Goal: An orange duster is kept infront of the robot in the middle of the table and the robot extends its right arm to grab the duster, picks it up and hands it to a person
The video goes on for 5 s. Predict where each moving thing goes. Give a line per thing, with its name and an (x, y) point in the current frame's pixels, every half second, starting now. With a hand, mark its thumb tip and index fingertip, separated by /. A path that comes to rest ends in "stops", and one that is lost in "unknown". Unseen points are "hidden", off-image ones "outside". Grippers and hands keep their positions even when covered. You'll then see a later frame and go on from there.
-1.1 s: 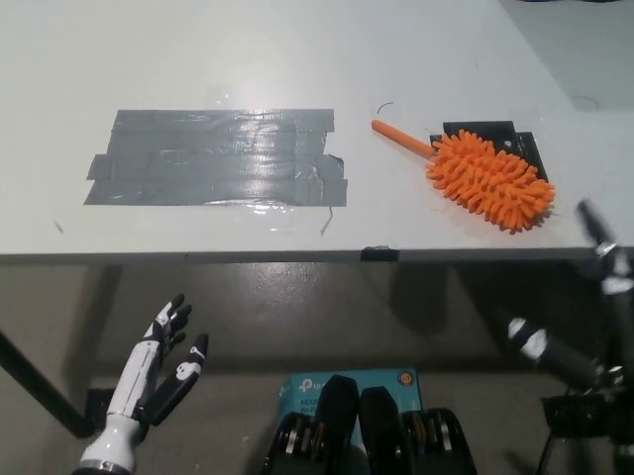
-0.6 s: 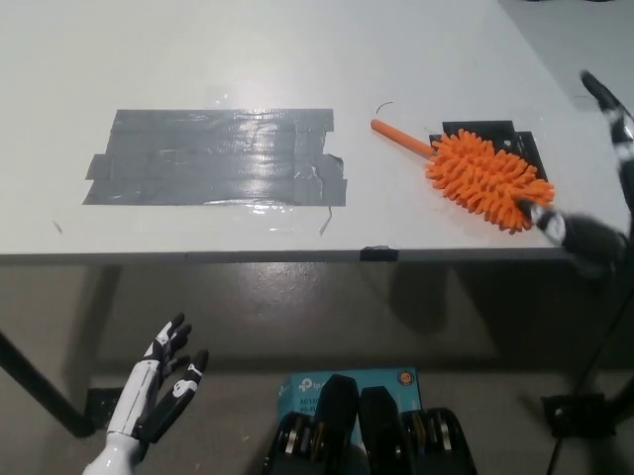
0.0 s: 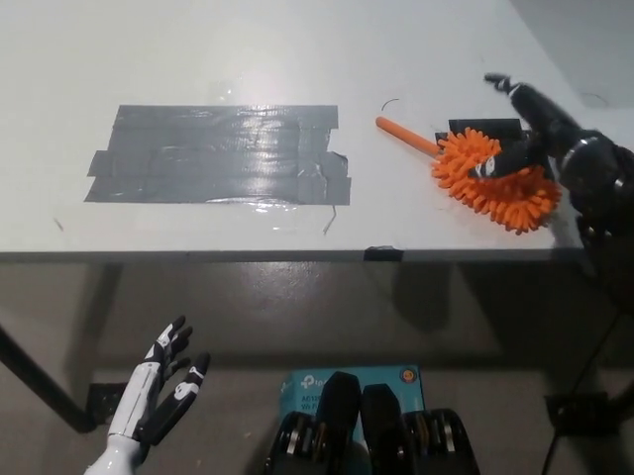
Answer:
orange duster: (479, 175) (479, 175) (479, 164) (487, 149) (510, 148) (500, 156) (445, 147) (411, 139) (391, 131) hidden hidden
left robot hand: (206, 354)/(183, 317) (207, 352)/(184, 313) (209, 343)/(185, 302) (210, 332)/(187, 291) (209, 328)/(187, 288) (209, 332)/(186, 293) (209, 343)/(187, 305) stops
right robot hand: (472, 173)/(486, 77) (466, 197)/(472, 118) (470, 189)/(472, 126) (480, 173)/(482, 124) (492, 159)/(499, 129) (480, 151)/(485, 138) (431, 131)/(416, 125) (398, 122)/(371, 118) (378, 119)/(348, 129) (397, 143)/(386, 136) (445, 211)/(464, 165)
human hand: outside outside outside outside outside outside (398, 40)/(382, 42) (403, 64)/(394, 68) (391, 74)/(387, 80) outside outside

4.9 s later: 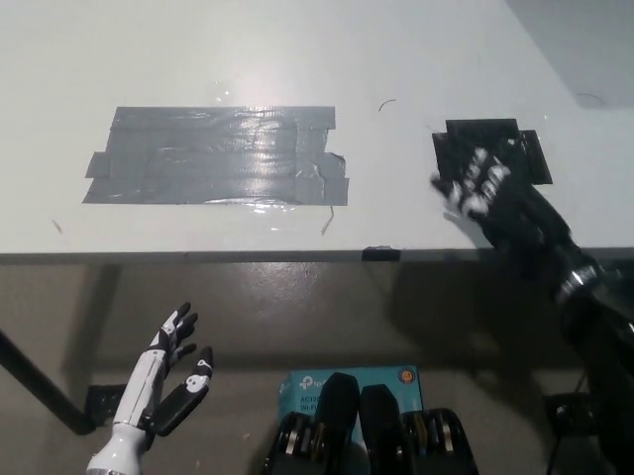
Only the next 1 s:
left robot hand: (207, 348)/(188, 304) (204, 341)/(188, 308) (194, 329)/(188, 318)
right robot hand: (435, 180)/(454, 139) (487, 336)/(507, 269) (491, 371)/(535, 300)

